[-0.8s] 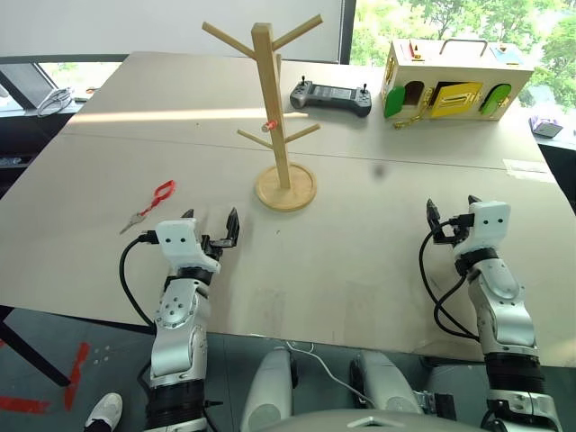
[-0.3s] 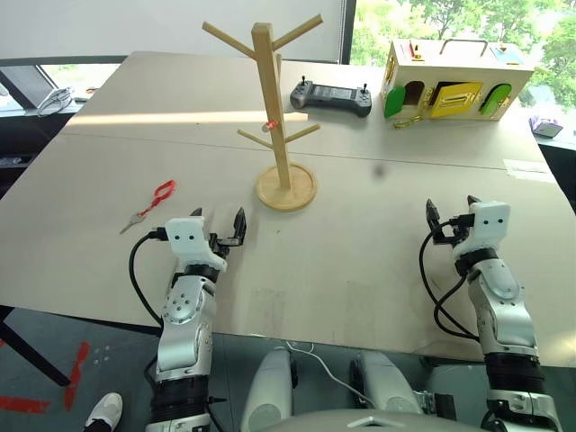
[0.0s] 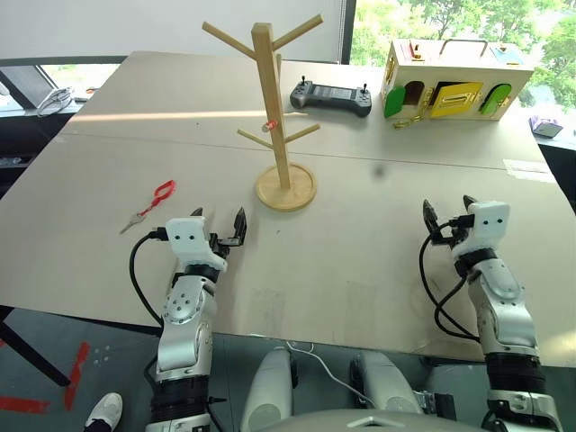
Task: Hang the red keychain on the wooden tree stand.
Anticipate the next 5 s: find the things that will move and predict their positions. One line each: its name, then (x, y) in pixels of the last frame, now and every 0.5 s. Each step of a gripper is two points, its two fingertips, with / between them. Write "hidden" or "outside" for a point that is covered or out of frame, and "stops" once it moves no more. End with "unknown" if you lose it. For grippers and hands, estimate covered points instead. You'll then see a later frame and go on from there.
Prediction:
red keychain with key: (151, 204) (151, 204) (151, 204) (151, 204) (152, 204) (160, 204) (199, 190) (251, 157) (265, 155) (264, 151) (285, 155)
left gripper: (202, 208)/(242, 207) (172, 203)/(211, 208) (133, 199)/(175, 207) (138, 195)/(176, 203) (152, 197)/(171, 203) (166, 199)/(171, 201) (199, 187)/(203, 189) (249, 158)/(255, 161) (267, 155)/(274, 158) (263, 155)/(269, 158) (280, 157)/(285, 159)
right gripper: (425, 199)/(464, 195) (383, 260)/(401, 225) (370, 273)/(384, 232) (368, 268)/(385, 228) (370, 260)/(389, 221) (373, 253)/(394, 216) (402, 229)/(423, 190) (467, 182)/(484, 137) (481, 175)/(494, 131) (476, 185)/(490, 140) (477, 187)/(491, 142)

